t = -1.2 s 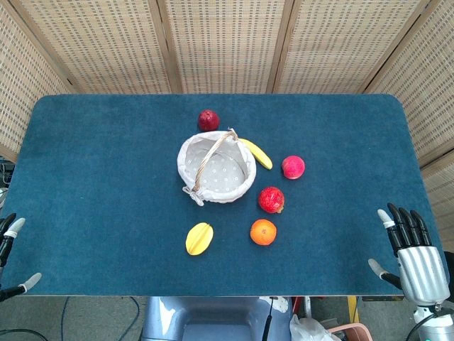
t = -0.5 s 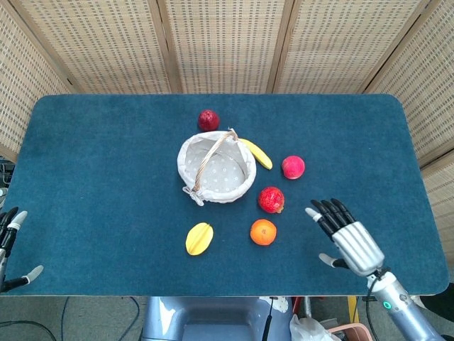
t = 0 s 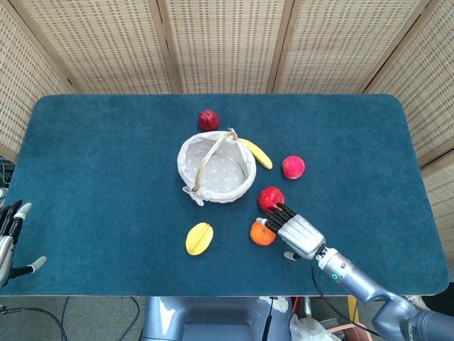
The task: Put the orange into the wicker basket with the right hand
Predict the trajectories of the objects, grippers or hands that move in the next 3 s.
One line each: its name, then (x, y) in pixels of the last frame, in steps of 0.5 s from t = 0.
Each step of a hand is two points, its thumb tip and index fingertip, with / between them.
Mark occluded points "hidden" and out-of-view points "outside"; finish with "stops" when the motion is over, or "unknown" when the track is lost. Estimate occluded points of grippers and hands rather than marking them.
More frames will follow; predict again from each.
orange: (263, 232) (262, 233) (259, 214) (241, 178) (235, 172) stops
right robot hand: (286, 254)/(258, 220) (271, 249)/(248, 224) (261, 229)/(247, 203) (248, 197)/(234, 161) (243, 192)/(232, 153) (239, 194)/(233, 153) (305, 224)/(292, 178)

